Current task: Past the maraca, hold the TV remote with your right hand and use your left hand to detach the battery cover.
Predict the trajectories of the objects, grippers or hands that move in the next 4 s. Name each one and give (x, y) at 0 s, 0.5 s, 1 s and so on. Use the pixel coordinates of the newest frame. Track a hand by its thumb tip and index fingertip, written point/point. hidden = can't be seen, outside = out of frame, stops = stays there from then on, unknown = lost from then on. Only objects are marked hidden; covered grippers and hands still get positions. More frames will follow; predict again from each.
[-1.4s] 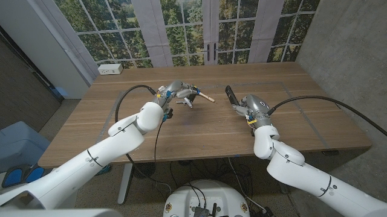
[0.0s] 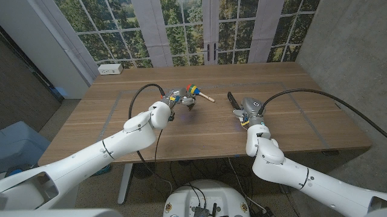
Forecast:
black TV remote: (235, 103) (234, 106) (234, 110) (234, 110) (230, 113) (226, 115) stops
black battery cover: (190, 105) (191, 108) (190, 110) (190, 113) stops
left robot hand: (195, 102)/(194, 99) (196, 105)/(195, 102) (195, 108)/(195, 105) (196, 112)/(193, 108) (197, 112)/(193, 108) (199, 113)/(193, 108) (197, 105)/(192, 98) (195, 95)/(191, 86) (192, 84)/(191, 74)
right robot hand: (234, 111)/(241, 106) (233, 113)/(241, 108) (233, 115)/(240, 112) (233, 116)/(240, 112) (231, 115)/(239, 112) (228, 114)/(238, 113) (228, 108)/(234, 106) (229, 101)/(230, 98) (229, 94)/(226, 90)

